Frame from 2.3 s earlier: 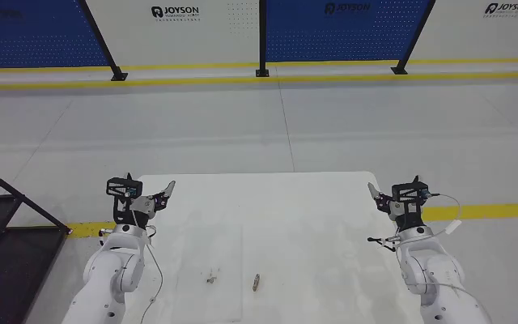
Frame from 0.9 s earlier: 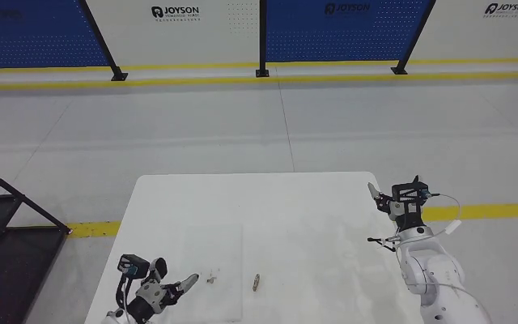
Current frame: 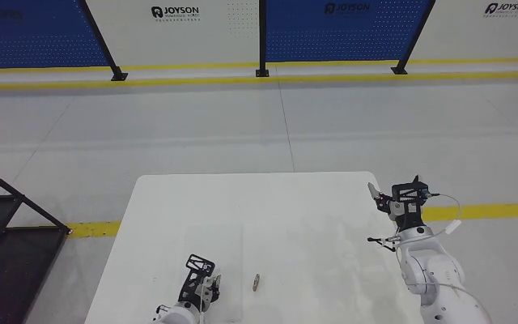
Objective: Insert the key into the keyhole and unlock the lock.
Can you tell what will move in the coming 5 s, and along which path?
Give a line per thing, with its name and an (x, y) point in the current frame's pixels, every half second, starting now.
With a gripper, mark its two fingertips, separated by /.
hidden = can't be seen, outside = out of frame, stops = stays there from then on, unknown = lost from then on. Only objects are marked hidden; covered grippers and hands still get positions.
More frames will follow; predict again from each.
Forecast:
robot's left gripper: (204, 270)/(223, 279) (208, 273)/(217, 277) (210, 273)/(211, 273) (219, 269)/(219, 269) (209, 273)/(209, 274) stops
robot's right gripper: (367, 186)/(419, 180) (367, 186)/(419, 180) (367, 186)/(419, 180) (367, 186)/(419, 180) (342, 210)/(392, 194) (270, 289)/(298, 248) (243, 304)/(273, 263) (243, 297)/(274, 261) (246, 293)/(267, 268) (251, 288)/(264, 273) (252, 288)/(268, 270)

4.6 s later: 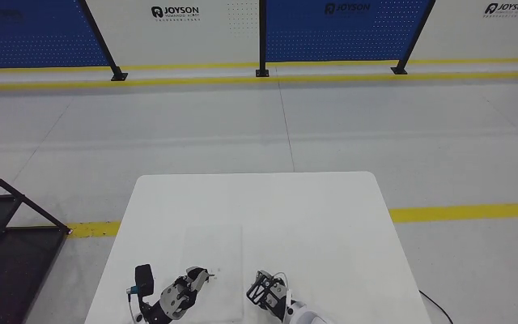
small metal key: (209, 275) (209, 275) (209, 275) (209, 275) (209, 275) (210, 272) (214, 261) (223, 259) (232, 255) stops
brass padlock: (257, 280) (258, 279) (260, 276) (261, 271) (265, 263) (266, 256) (259, 249) (254, 252) stops
robot's left gripper: (207, 270)/(207, 271) (207, 270)/(207, 271) (207, 270)/(207, 271) (207, 270)/(207, 271) (207, 270)/(207, 271) (207, 266)/(208, 266) (211, 255)/(211, 255) (217, 254)/(217, 254) (226, 251)/(226, 251) stops
robot's right gripper: (253, 286)/(264, 273) (252, 288)/(268, 270) (250, 284)/(264, 270) (256, 271)/(257, 270) (263, 253)/(264, 253) (262, 251)/(263, 251) (254, 244)/(254, 243) (252, 243)/(253, 243) (257, 239)/(257, 239) (254, 240)/(255, 239) (252, 240)/(252, 240)

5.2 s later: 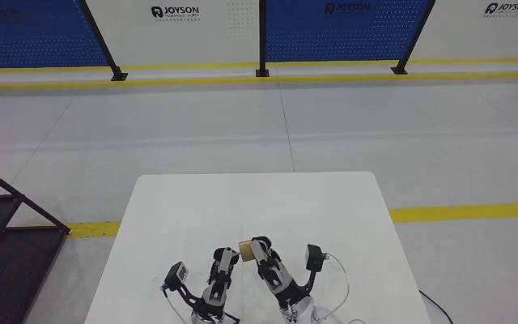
small metal key: (236, 254) (237, 252) (239, 253) (240, 251) (240, 251) (244, 254) (246, 257) stops
robot's left gripper: (229, 248)/(229, 248) (231, 247)/(231, 247) (234, 246)/(234, 248) (233, 243)/(233, 253) (235, 250)/(235, 252) (241, 253)/(241, 253) (244, 256)/(244, 256) (245, 260)/(246, 261) (237, 252)/(246, 268) (243, 256)/(241, 272) (244, 256)/(242, 260)

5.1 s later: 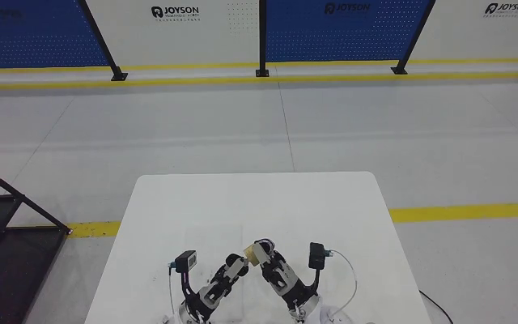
small metal key: (246, 260) (246, 261) (246, 262) (247, 262) (247, 262) (247, 261) (247, 261) (248, 259) (249, 259) (236, 267) (217, 276)
brass padlock: (257, 252) (256, 253) (255, 253) (255, 253) (255, 252) (254, 252) (254, 252) (257, 249) (259, 249) (243, 256) (223, 263)
robot's left gripper: (244, 257)/(242, 261) (246, 259)/(244, 263) (244, 261)/(244, 261) (246, 259)/(246, 260) (250, 260)/(250, 260) (248, 260)/(249, 260) (247, 260)/(248, 261) (246, 259)/(247, 260) (223, 250)/(246, 284) (199, 257)/(197, 283) (179, 257)/(179, 257)
robot's right gripper: (254, 244)/(254, 243) (252, 244)/(252, 244) (252, 245)/(252, 245) (249, 246)/(250, 246) (251, 245)/(251, 245) (251, 245)/(252, 244) (251, 245)/(251, 244) (251, 245)/(252, 245) (256, 244)/(256, 243) (236, 253)/(236, 253) (216, 260)/(217, 260)

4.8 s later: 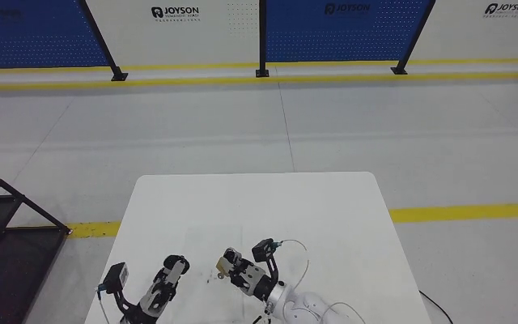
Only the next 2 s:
small metal key: (222, 275) (210, 277) (217, 275) (226, 272) (226, 273)
brass padlock: (227, 262) (215, 264) (218, 262) (226, 259) (226, 259)
robot's left gripper: (183, 255)/(183, 263) (183, 262)/(183, 263) (170, 252)/(193, 282) (162, 251)/(188, 283) (160, 251)/(186, 283)
robot's right gripper: (222, 259)/(222, 259) (210, 262)/(211, 261) (201, 276)/(222, 264) (220, 266)/(258, 241) (242, 262)/(282, 235)

